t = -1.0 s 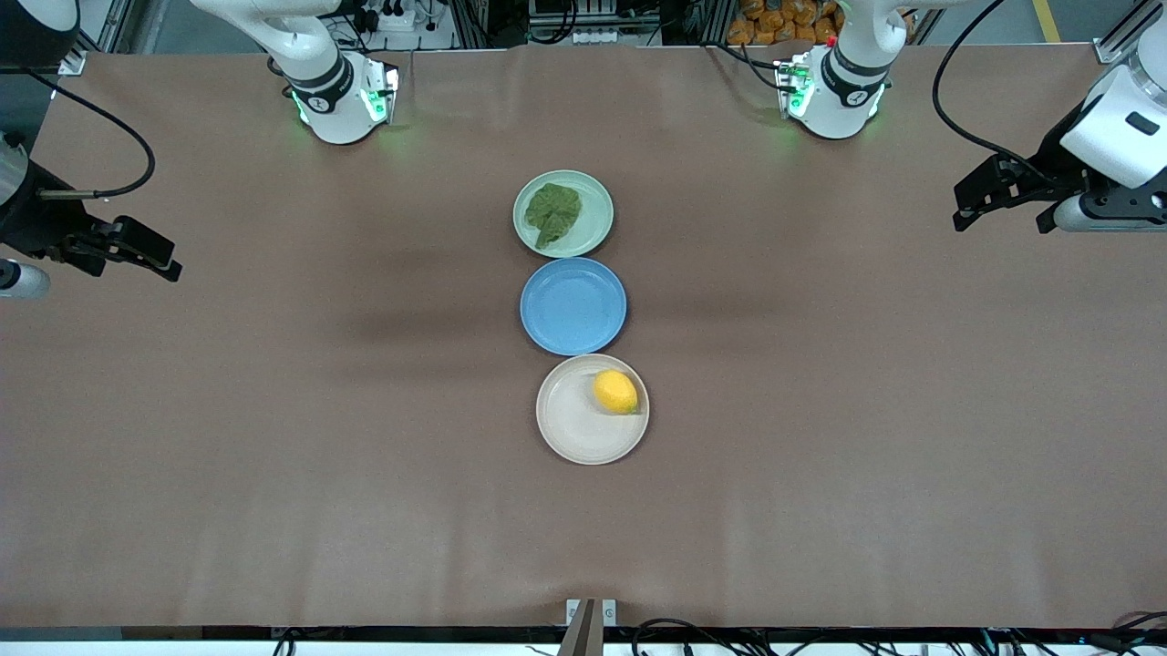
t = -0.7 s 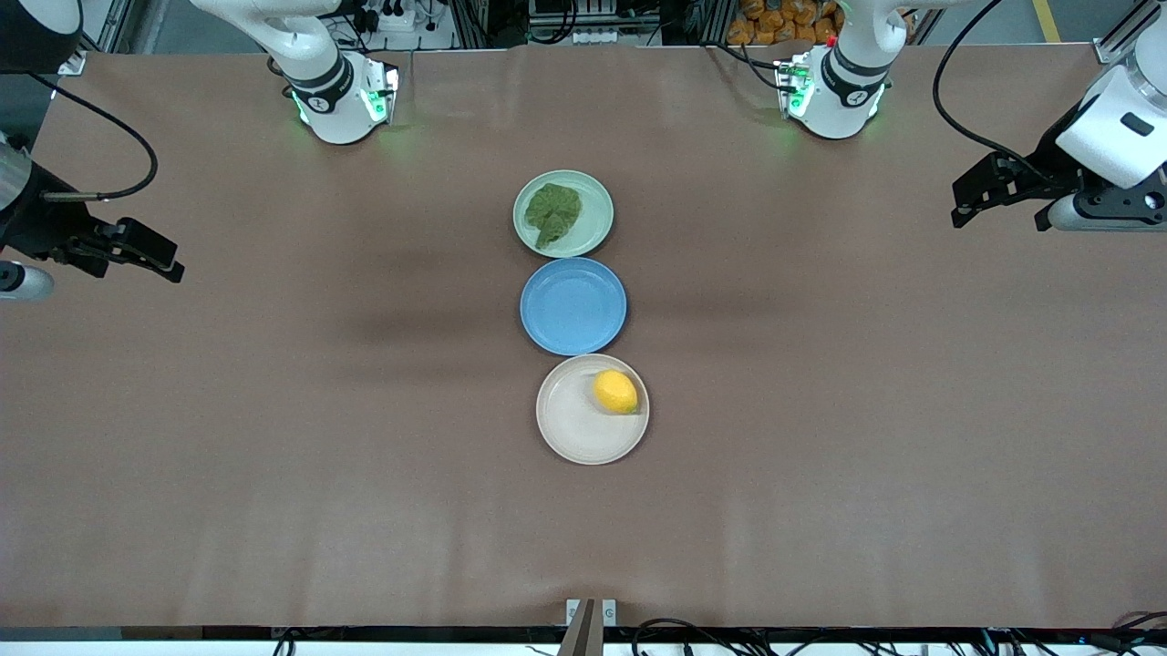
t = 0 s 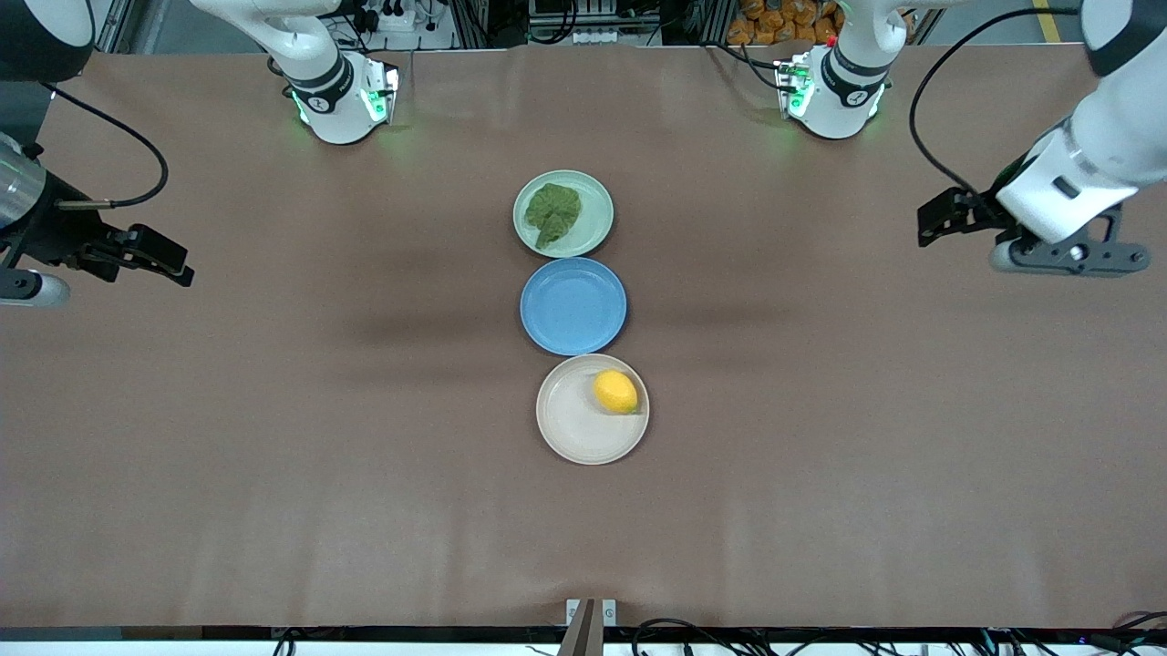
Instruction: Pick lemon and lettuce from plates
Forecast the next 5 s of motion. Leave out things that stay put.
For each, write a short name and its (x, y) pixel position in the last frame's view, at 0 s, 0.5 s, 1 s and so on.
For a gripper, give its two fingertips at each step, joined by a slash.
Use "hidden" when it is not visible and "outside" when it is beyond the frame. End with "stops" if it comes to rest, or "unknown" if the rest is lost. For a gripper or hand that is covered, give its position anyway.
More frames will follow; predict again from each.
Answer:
green lettuce leaf: (552, 213) (552, 213) (552, 213) (552, 213) (552, 213) (552, 213) (552, 213) (552, 213) (543, 211) (493, 221) (383, 270)
robot's left gripper: (923, 241)/(994, 245) (846, 305)/(907, 308) (769, 329)/(827, 329) (782, 322)/(841, 320) (788, 323)/(846, 320) (748, 348)/(803, 344) (657, 402)/(705, 386) (604, 413)/(645, 391) (596, 412)/(635, 388) stops
robot's right gripper: (119, 275)/(188, 279) (122, 277)/(190, 281) (191, 271)/(258, 273) (305, 237)/(370, 238) (482, 213)/(534, 215) (523, 192)/(569, 196) (532, 209)/(572, 212) (540, 221)/(555, 222) (544, 226)/(545, 226) (502, 219)/(503, 219) (380, 272)/(381, 272)

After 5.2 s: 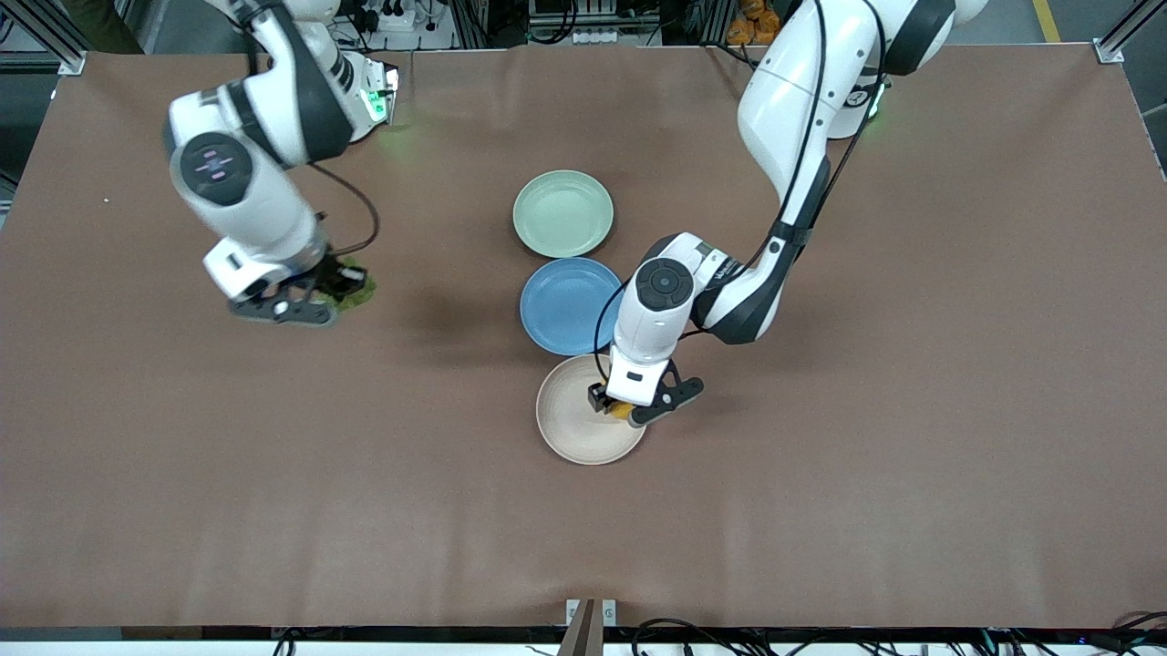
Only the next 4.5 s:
yellow lemon: (616, 395) (698, 375) (780, 355) (826, 357) (872, 359) (859, 362) stops
green lettuce leaf: (343, 288) (330, 320) (317, 352) (311, 356) stops
robot's left gripper: (606, 409)/(637, 393) (676, 395)/(711, 379) (763, 373)/(801, 360) (818, 358)/(857, 350) (850, 366)/(888, 362) (845, 369)/(881, 366) (839, 369)/(888, 367) (858, 373)/(911, 371) (909, 328)/(973, 327) (973, 268)/(1047, 265)
robot's right gripper: (337, 295)/(338, 295) (305, 340)/(306, 340) (309, 357)/(310, 357) (281, 363)/(296, 368) (241, 363)/(287, 376) (183, 332)/(235, 349) (137, 332)/(197, 343) (109, 306)/(175, 312) (99, 271)/(172, 271) (91, 263)/(167, 260)

